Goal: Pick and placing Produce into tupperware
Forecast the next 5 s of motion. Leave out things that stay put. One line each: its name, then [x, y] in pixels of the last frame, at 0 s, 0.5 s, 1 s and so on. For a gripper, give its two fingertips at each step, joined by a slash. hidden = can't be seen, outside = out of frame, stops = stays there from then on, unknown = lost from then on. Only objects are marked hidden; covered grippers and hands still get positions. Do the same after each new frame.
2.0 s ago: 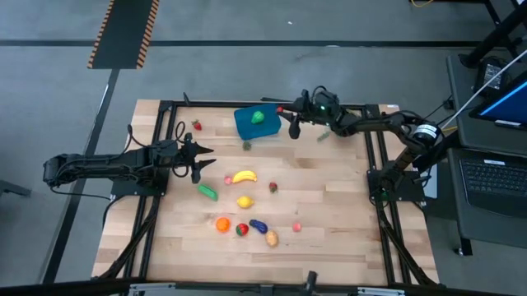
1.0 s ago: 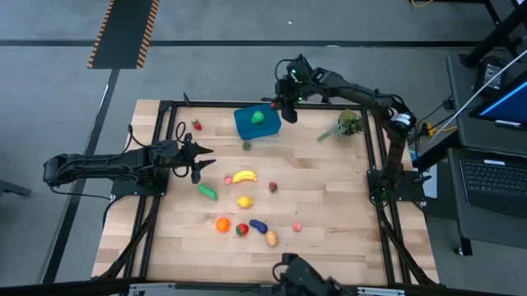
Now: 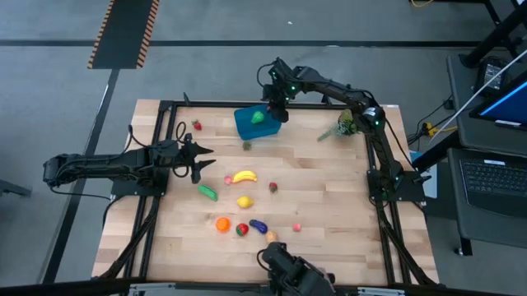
robot's right gripper: [269, 112]/[269, 108] [268, 117]/[268, 113] [267, 115]/[267, 111] [267, 116]/[267, 110] [267, 107]/[267, 102] [266, 105]/[267, 101] [250, 118]/[251, 113] [262, 125]/[263, 120] [289, 135]/[290, 129] [305, 145]/[305, 139] [305, 147]/[305, 141]

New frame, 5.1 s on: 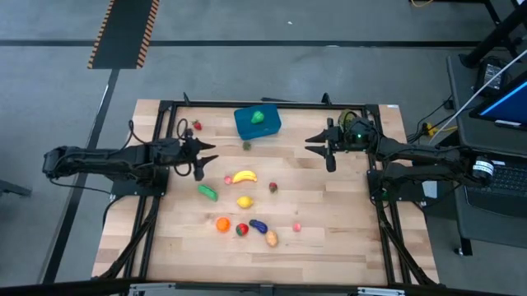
robot's left gripper: [216, 147]/[219, 156] [223, 153]/[225, 161] [233, 158]/[235, 167] [241, 161]/[243, 169] [247, 167]/[248, 176] [249, 171]/[250, 180] [249, 168]/[251, 182] [246, 170]/[248, 183] [244, 165]/[248, 178] [243, 170]/[245, 182] [243, 170]/[245, 182]

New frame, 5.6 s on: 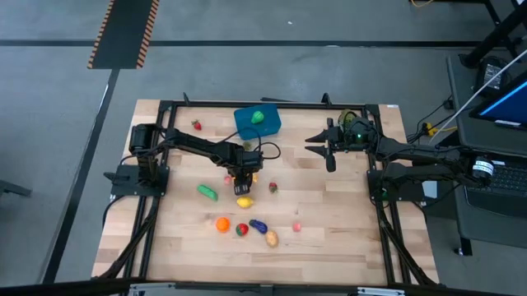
yellow toy banana: [245, 177] [245, 173] [242, 155] [232, 138] [222, 142] [225, 143] [231, 137] [235, 127] [235, 120] [243, 115] [251, 115]
robot's left gripper: [243, 175]/[244, 181] [242, 172]/[243, 178] [243, 151]/[244, 157] [231, 134]/[232, 141] [224, 142]/[225, 149] [229, 141]/[230, 147] [236, 137]/[236, 144] [236, 123]/[239, 129] [233, 118]/[237, 124] [245, 112]/[247, 118] [251, 115]/[253, 121]

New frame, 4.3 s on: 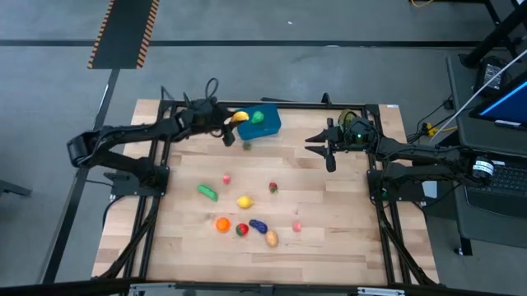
yellow toy banana: [239, 117] [250, 113] [251, 118] [252, 124] [252, 125] [253, 126] stops
robot's left gripper: [240, 114]/[243, 120] [250, 112]/[252, 118] [251, 118]/[253, 124] [250, 124]/[251, 130] [251, 125]/[252, 130] [250, 124]/[251, 131] [250, 125]/[251, 131] [252, 120]/[253, 125] [245, 131]/[246, 136] [234, 152]/[234, 158] [228, 160]/[228, 166]
robot's right gripper: [305, 147]/[305, 141] [305, 148]/[305, 142] [305, 148]/[305, 142] [305, 148]/[305, 142] [305, 148]/[305, 142] [305, 148]/[305, 142] [305, 148]/[305, 142] [305, 148]/[305, 142] [305, 148]/[305, 142] [304, 158]/[303, 152] [305, 174]/[305, 167]

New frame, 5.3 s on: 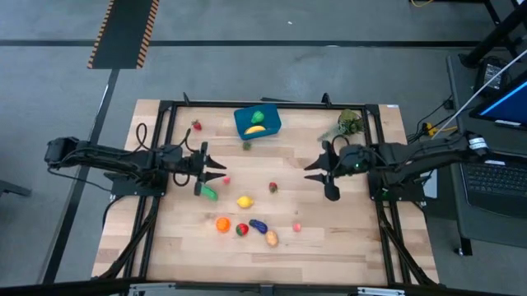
small pink toy peach: [296, 227] [296, 227] [296, 227] hidden hidden hidden hidden hidden hidden [321, 172] [322, 174]
robot's left gripper: [227, 169]/[226, 175] [226, 176]/[225, 180] [224, 186]/[223, 189] stops
robot's right gripper: [305, 179]/[304, 172] [296, 203]/[295, 193] [293, 220]/[294, 205] [297, 234]/[299, 220] [297, 235]/[299, 221] [296, 234]/[299, 221] [296, 229]/[298, 219] [297, 223]/[298, 220] [299, 205]/[300, 201] [318, 174]/[319, 172] [318, 176]/[319, 173]

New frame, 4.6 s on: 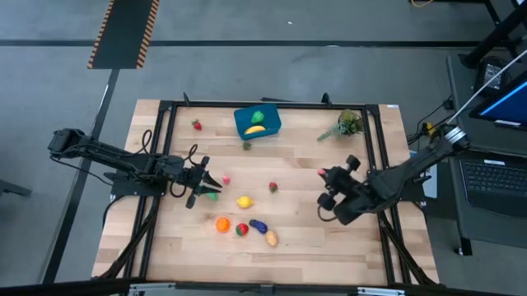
small pink toy peach: [321, 172] [322, 174] [321, 174] [320, 173] [310, 163] [294, 147] [276, 130] [264, 114] [265, 109] stops
robot's right gripper: [319, 173]/[321, 171] [318, 177]/[319, 174] [319, 181]/[319, 178] [316, 176]/[316, 173] [308, 166]/[308, 164] [290, 151]/[289, 148] [271, 134]/[270, 132] [262, 117]/[262, 115] [267, 113]/[268, 111] stops

